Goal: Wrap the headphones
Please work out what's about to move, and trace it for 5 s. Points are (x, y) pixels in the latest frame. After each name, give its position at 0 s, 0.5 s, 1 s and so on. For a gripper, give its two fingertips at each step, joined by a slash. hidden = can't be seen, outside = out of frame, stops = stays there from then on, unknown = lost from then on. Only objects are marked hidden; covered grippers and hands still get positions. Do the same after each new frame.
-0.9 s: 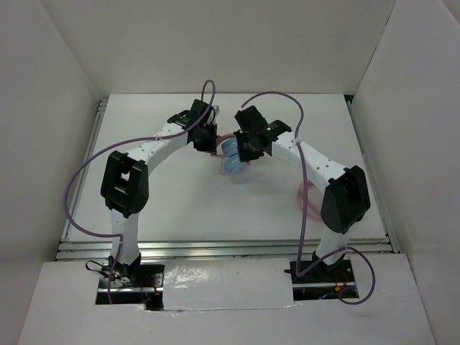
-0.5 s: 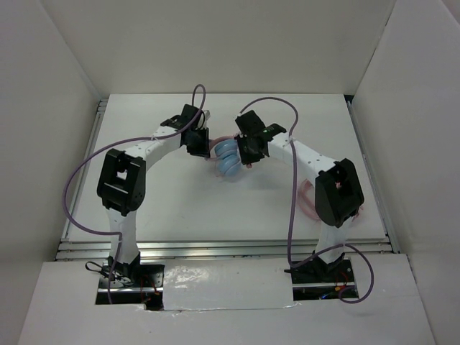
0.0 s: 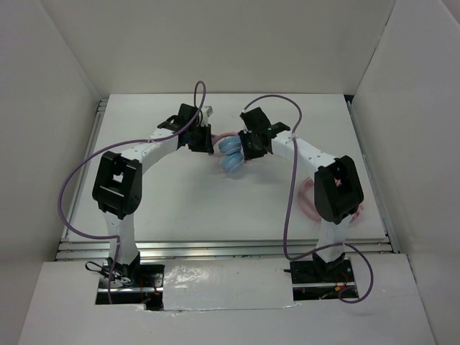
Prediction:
blue and pink headphones: (230, 151) (231, 141) (227, 143) (211, 146) (186, 137) (153, 130) (131, 127) stops
robot's left gripper: (211, 151)/(214, 151) (213, 139)/(215, 140) (209, 142)/(212, 142) (189, 150)/(192, 149) (176, 149)/(178, 148) (131, 139)/(133, 138) (114, 142)/(116, 140) (111, 143)/(115, 139) (106, 140)/(115, 131) (82, 117)/(99, 102) (122, 165)/(142, 152)
robot's right gripper: (245, 159)/(249, 158) (241, 147)/(259, 143) (241, 139)/(265, 133) (250, 137)/(273, 133) (261, 136)/(285, 135) (265, 136)/(288, 136) (267, 136)/(290, 136) (268, 140)/(291, 140) (269, 138)/(292, 138) (273, 135)/(296, 135) (280, 147)/(302, 151)

